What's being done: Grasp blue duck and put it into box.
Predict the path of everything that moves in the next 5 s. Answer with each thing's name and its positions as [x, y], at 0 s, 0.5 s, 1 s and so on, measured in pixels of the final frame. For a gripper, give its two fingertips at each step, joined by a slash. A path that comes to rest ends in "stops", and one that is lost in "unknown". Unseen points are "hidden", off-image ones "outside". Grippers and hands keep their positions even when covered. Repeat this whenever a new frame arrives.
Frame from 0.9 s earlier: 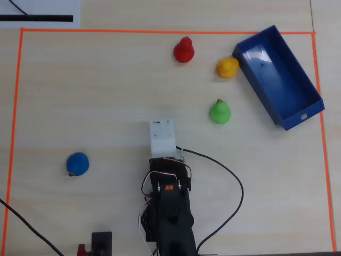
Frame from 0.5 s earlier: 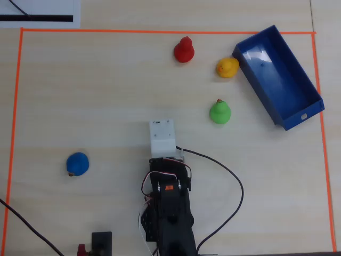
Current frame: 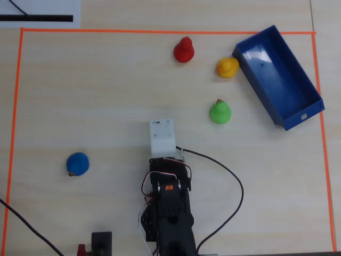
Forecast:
blue rubber duck: [78, 164] [78, 164] [78, 164] [78, 164] [78, 164] [78, 164] hidden hidden hidden hidden [90, 151]
gripper: [165, 160]/[165, 160] [165, 160]/[165, 160] [165, 160]/[165, 160] [165, 160]/[165, 160] [161, 162]/[161, 162] [108, 164]/[91, 175] [95, 158]/[70, 174] [86, 157]/[60, 169] [90, 157]/[65, 167] [97, 161]/[80, 169] [104, 129]/[99, 131]

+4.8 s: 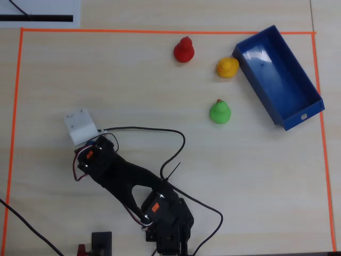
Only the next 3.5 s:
blue rubber duck: [90, 151] hidden hidden hidden hidden [256, 68] stops
gripper: [99, 154]/[93, 156] [171, 66]/[166, 65] [302, 70]/[299, 67] [291, 82]/[288, 79] [286, 86]/[272, 73] [258, 53]/[258, 53] [170, 146]/[170, 146] [166, 160]/[166, 160]

